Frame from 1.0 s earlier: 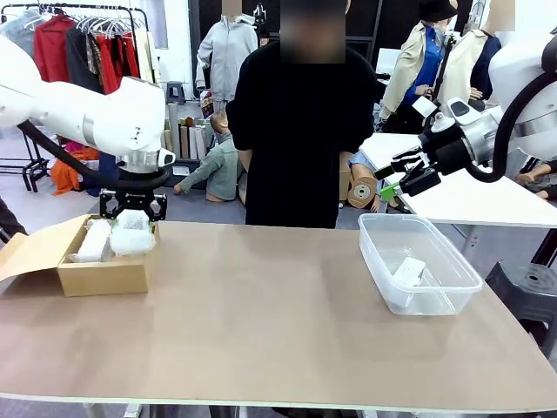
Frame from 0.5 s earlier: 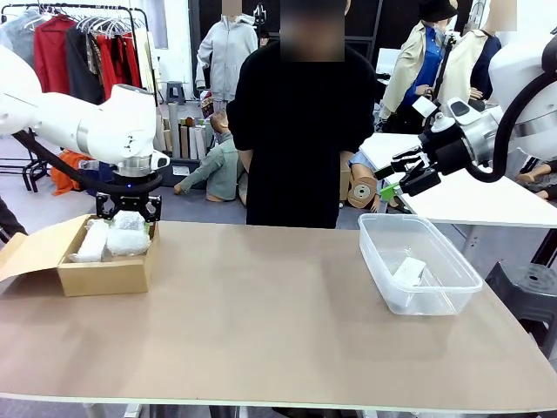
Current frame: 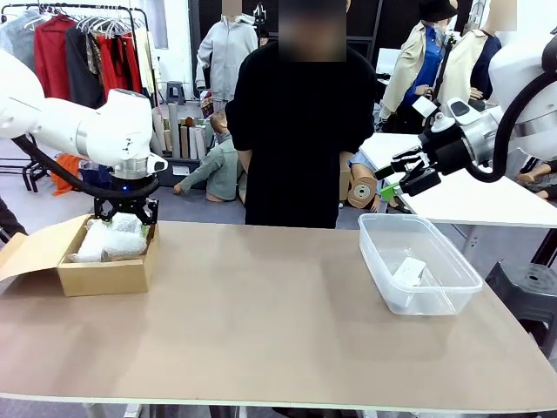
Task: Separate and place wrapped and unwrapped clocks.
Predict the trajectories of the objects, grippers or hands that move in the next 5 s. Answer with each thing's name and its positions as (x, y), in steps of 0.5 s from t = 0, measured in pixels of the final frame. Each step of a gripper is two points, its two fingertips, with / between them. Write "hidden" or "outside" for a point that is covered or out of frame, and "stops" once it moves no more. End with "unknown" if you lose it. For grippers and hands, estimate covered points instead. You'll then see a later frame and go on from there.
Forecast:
bubble-wrapped clock: (126, 235) (126, 239) (126, 239) (127, 247) stops
robot's left gripper: (141, 237)/(111, 233) (142, 240)/(112, 237) (143, 241)/(112, 238) (146, 238)/(110, 235) (146, 235)/(110, 232) (147, 233)/(110, 230) (147, 233)/(111, 230) (149, 221)/(117, 212) (160, 189)/(141, 184) (153, 163)/(152, 154) (145, 160)/(153, 144)

